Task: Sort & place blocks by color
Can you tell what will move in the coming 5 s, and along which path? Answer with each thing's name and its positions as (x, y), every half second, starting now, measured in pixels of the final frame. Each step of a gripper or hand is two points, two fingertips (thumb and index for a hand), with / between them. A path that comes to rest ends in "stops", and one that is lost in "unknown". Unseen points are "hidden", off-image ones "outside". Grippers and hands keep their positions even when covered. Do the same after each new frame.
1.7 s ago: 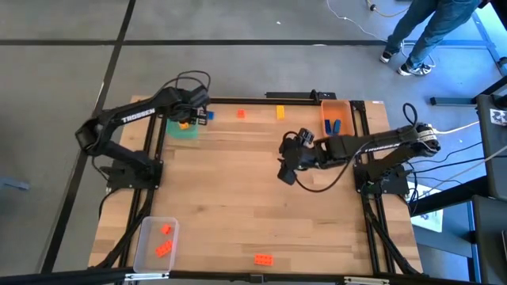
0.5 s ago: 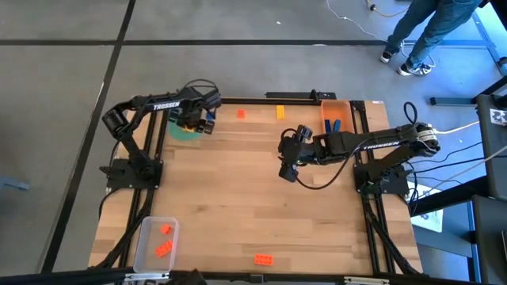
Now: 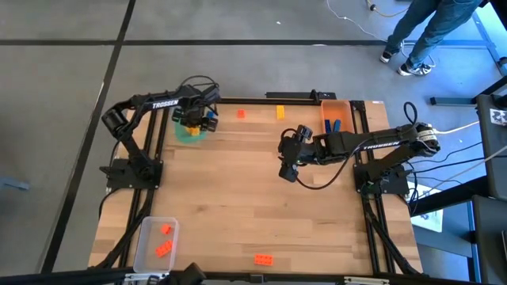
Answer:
long yellow block: (280, 112) (280, 112) (280, 112) (280, 112) (280, 112) (280, 112) (280, 112) hidden (259, 118) (245, 128) (242, 130)
robot's left gripper: (192, 127)/(201, 130) (189, 116)/(198, 118) (194, 118)/(203, 121) (198, 124)/(206, 127) (198, 124)/(207, 127) (199, 124)/(207, 127) (199, 124)/(207, 127) (199, 124)/(207, 127) (204, 123)/(207, 132) (226, 118)/(224, 129) (235, 124)/(231, 134)
robot's right gripper: (279, 157)/(284, 145) (279, 148)/(286, 138) (279, 120)/(289, 116) (275, 112)/(284, 110) (278, 108)/(287, 107) (275, 114)/(284, 114) (278, 118)/(286, 117) (273, 120)/(278, 117) (263, 124)/(265, 119) (250, 133)/(249, 128) (244, 139)/(243, 134)

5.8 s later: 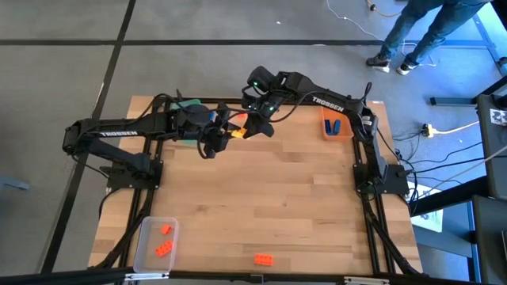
long yellow block: (238, 133) hidden hidden (193, 115) hidden hidden hidden (182, 120) stops
hand on the right: outside outside outside outside outside outside outside (268, 272)/(274, 265) (262, 256)/(267, 247) outside outside
robot's left gripper: (240, 130)/(238, 134) (235, 129)/(234, 133) (211, 115)/(211, 120) (186, 115)/(189, 118) (186, 119)/(188, 122) (183, 120)/(188, 125) (186, 118)/(191, 125) (190, 104)/(196, 111) (188, 103)/(194, 110) (190, 102)/(196, 109) (221, 99)/(226, 106)
robot's right gripper: (244, 139)/(242, 135) (244, 136)/(243, 130) (249, 113)/(252, 102) (258, 101)/(263, 88) (256, 105)/(260, 91) (255, 104)/(259, 90) (259, 107)/(262, 93) (249, 109)/(249, 94) (242, 106)/(243, 93) (242, 108)/(244, 98) (258, 91)/(263, 80)

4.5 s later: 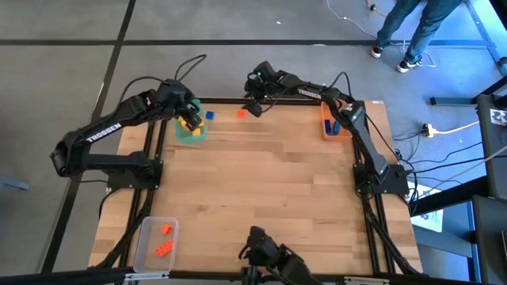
small red block: (241, 114) (241, 114) (241, 114) (241, 114) (241, 114) (242, 115) (242, 116) (244, 121) (246, 124) (239, 128) (214, 151)
robot's left gripper: (190, 102)/(196, 109) (221, 99)/(226, 106) (237, 107)/(242, 114) (242, 110)/(246, 117) (237, 106)/(242, 112) (239, 106)/(243, 112) (242, 112)/(246, 118) (246, 118)/(248, 124) (247, 122)/(249, 127) (241, 125)/(243, 130) (216, 145)/(217, 151)
robot's right gripper: (242, 108)/(244, 98) (258, 91)/(263, 80) (275, 74)/(280, 61) (279, 80)/(284, 68) (279, 80)/(284, 69) (279, 80)/(284, 69) (279, 81)/(284, 69) (279, 81)/(285, 69) (279, 81)/(285, 69) (280, 83)/(286, 71) (282, 85)/(286, 72)

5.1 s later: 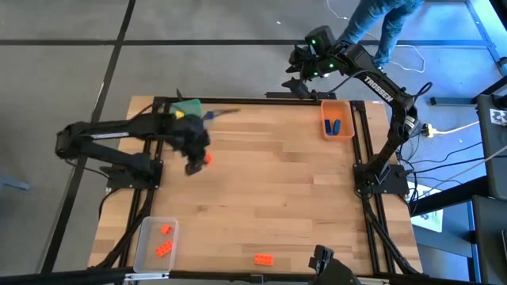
small red block: (207, 158) (170, 210) hidden hidden hidden hidden hidden (157, 239) stops
robot's left gripper: (208, 156)/(209, 162) (164, 206)/(166, 211) (151, 232)/(154, 238) (153, 234)/(157, 243) (154, 231)/(159, 241) (176, 201)/(181, 209) (180, 191)/(182, 202) stops
robot's right gripper: (282, 85)/(286, 72) (282, 85)/(286, 72) (282, 85)/(286, 72) (282, 85)/(286, 72) (286, 95)/(287, 80) (310, 147)/(306, 130) (305, 202)/(302, 185) (280, 244)/(279, 226) (271, 260)/(270, 244) (271, 267)/(270, 250) (269, 267)/(269, 251)

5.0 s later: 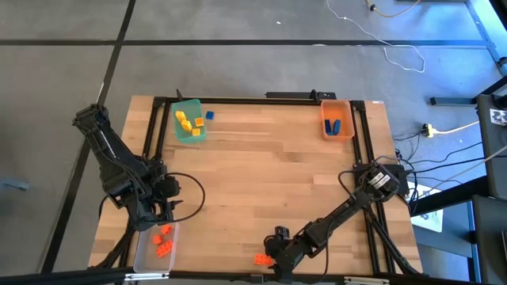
long red block: (263, 260) (263, 260) (263, 260) (263, 259) (262, 258) hidden hidden hidden (216, 194) (214, 192) (212, 190)
robot's left gripper: (181, 190)/(183, 201) (182, 188)/(184, 199) (182, 188)/(184, 199) (182, 188)/(184, 199) (183, 187)/(184, 199) (185, 187)/(184, 198) (194, 180)/(191, 189) (203, 185)/(201, 192) (210, 183)/(207, 190) (211, 192)/(207, 199) (214, 187)/(211, 194)
robot's right gripper: (269, 267)/(269, 251) (264, 269)/(265, 253) (267, 267)/(268, 250) (268, 264)/(268, 252) (262, 256)/(262, 248) (263, 224)/(264, 217) (232, 208)/(233, 201) (221, 198)/(221, 191) (219, 198)/(219, 191) stops

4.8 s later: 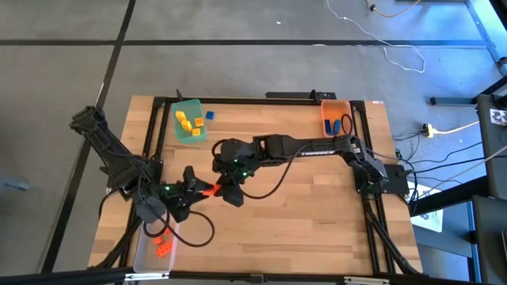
long red block: (212, 190) (212, 191) (212, 191) (191, 207) (169, 223) (164, 227) (160, 230) (157, 231) stops
robot's left gripper: (213, 190)/(209, 197) (217, 188)/(214, 194) (218, 189)/(216, 192) (204, 193)/(202, 196) (170, 214)/(169, 219) (149, 229)/(150, 234) (151, 228)/(152, 233) (151, 227)/(152, 235) (151, 230)/(153, 238) (173, 197)/(177, 204) (179, 158)/(185, 162)
robot's right gripper: (215, 196)/(216, 189) (216, 197)/(217, 190) (217, 197)/(218, 189) (225, 197)/(224, 185) (236, 186)/(234, 172) (238, 172)/(237, 158) (238, 169)/(236, 155) (238, 162)/(236, 149) (237, 146)/(236, 132) (240, 124)/(242, 112) (238, 104)/(241, 92)

